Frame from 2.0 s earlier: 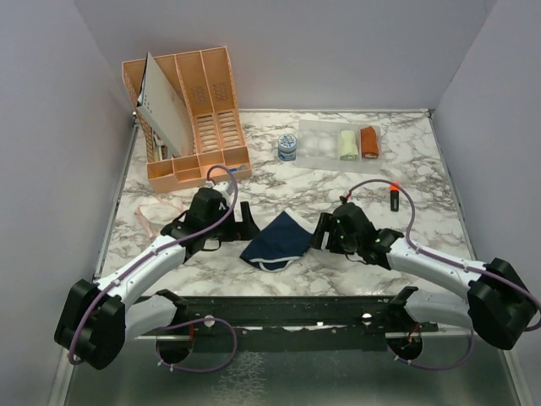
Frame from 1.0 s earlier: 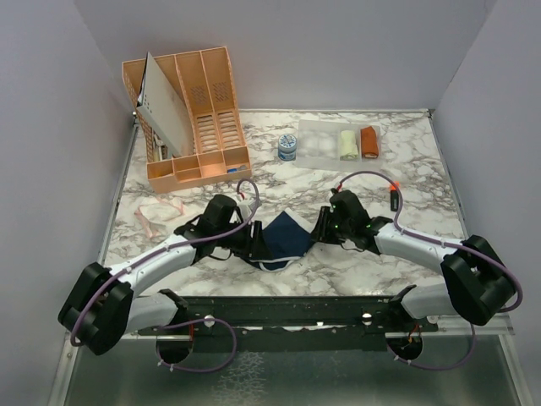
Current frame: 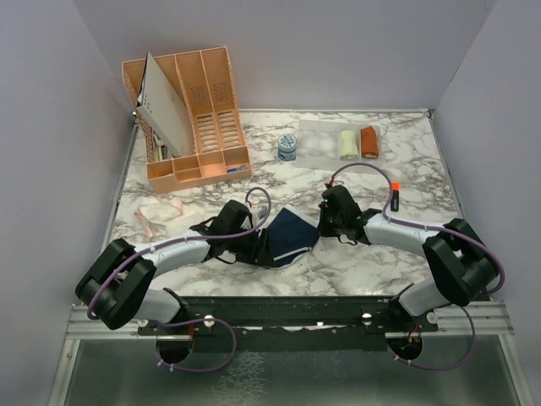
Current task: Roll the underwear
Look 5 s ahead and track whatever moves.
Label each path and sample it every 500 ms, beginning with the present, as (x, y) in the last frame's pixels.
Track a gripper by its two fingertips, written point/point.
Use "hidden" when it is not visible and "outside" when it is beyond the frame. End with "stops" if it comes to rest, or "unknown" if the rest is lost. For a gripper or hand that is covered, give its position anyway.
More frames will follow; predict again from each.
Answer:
robot's left gripper: (263, 263)/(275, 265) (263, 237)/(277, 239) (261, 249)/(271, 248) (260, 250)/(270, 249) (262, 241)/(274, 241) (268, 253)/(276, 252) (269, 253)/(278, 253) (269, 251)/(282, 251) (254, 223)/(277, 223) (255, 235)/(277, 235) (259, 237)/(277, 236)
robot's right gripper: (319, 229)/(320, 229) (306, 215)/(310, 215) (280, 215)/(281, 215) (283, 208)/(286, 208) (281, 211)/(285, 210) (293, 219)/(295, 219) (288, 226)/(291, 225) (298, 236)/(302, 236) (314, 234)/(333, 240) (310, 236)/(322, 243) (313, 237)/(320, 240)

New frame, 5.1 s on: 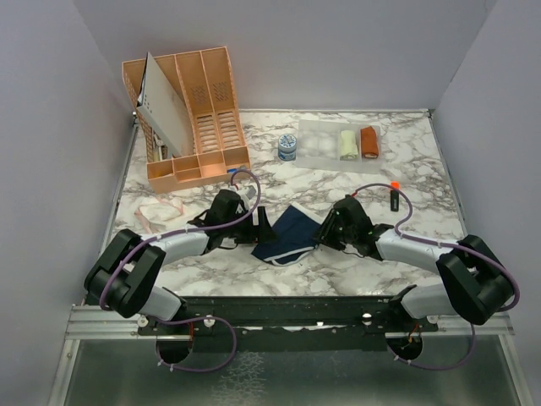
navy underwear with white trim: (288, 236) (288, 236) (293, 236) (299, 235) (301, 233) (299, 232) (296, 235) (292, 237) (290, 239) (287, 242) (284, 243)
robot's left gripper: (259, 238)/(277, 238) (260, 239)/(276, 239) (262, 241)/(276, 240) (280, 262)/(293, 261) (280, 251)/(296, 250) (250, 238)/(266, 232) (242, 234)/(257, 226) (236, 233)/(250, 225) (232, 233)/(243, 224) stops
robot's right gripper: (313, 236)/(320, 240) (315, 236)/(321, 240) (319, 239)/(320, 240) (323, 221)/(323, 221) (323, 215)/(323, 215) (312, 209)/(312, 209) (296, 214)/(296, 214) (282, 219)/(283, 219) (276, 226)/(276, 226) (278, 228)/(279, 228) (271, 226)/(272, 226)

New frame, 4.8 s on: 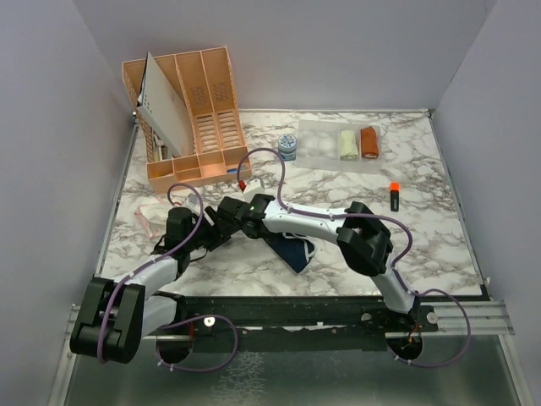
robot's left gripper: (230, 234)/(239, 226) (230, 234)/(239, 226) (230, 233)/(240, 224) (241, 213)/(253, 206) (241, 215)/(254, 209) (246, 215)/(256, 211) (251, 218)/(258, 215) (253, 214)/(258, 212) (257, 215)/(258, 215) (255, 227)/(255, 227) (251, 227)/(251, 227)
robot's right gripper: (276, 225)/(277, 225) (265, 232)/(267, 232) (257, 229)/(270, 225) (279, 226)/(287, 226) (271, 228)/(279, 227) (271, 232)/(279, 231) (271, 234)/(279, 233) (271, 235)/(279, 234) (271, 235)/(279, 234) (272, 235)/(277, 234) (265, 237)/(273, 235)

